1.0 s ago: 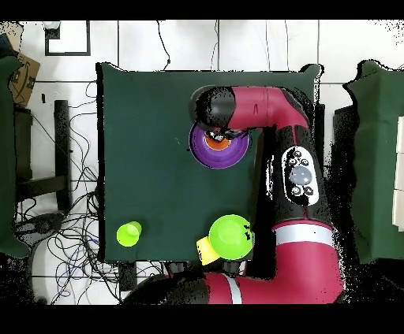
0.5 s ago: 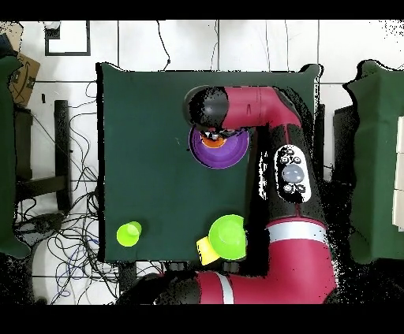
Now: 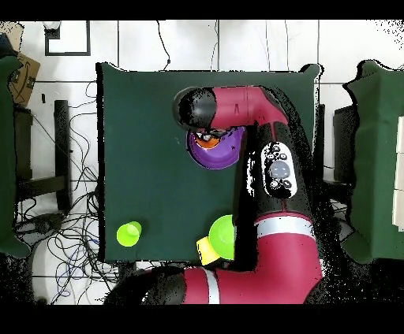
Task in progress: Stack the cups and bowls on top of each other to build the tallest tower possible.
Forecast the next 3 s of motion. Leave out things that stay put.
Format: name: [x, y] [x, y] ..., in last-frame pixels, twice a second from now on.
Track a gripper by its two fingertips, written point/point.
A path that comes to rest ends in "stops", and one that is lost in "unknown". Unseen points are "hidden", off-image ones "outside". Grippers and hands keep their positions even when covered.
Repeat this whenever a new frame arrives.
orange cup: [208, 136] [204, 133] [201, 132] [192, 131] [177, 131] hidden hidden
purple bowl: [216, 140] [212, 137] [210, 135] [201, 133] [187, 134] hidden [175, 135]
gripper: [213, 127]/[213, 127] [210, 124]/[210, 124] [209, 122]/[209, 122] [203, 122]/[203, 122] [191, 130]/[191, 130] [179, 131]/[179, 131] [173, 127]/[173, 127]

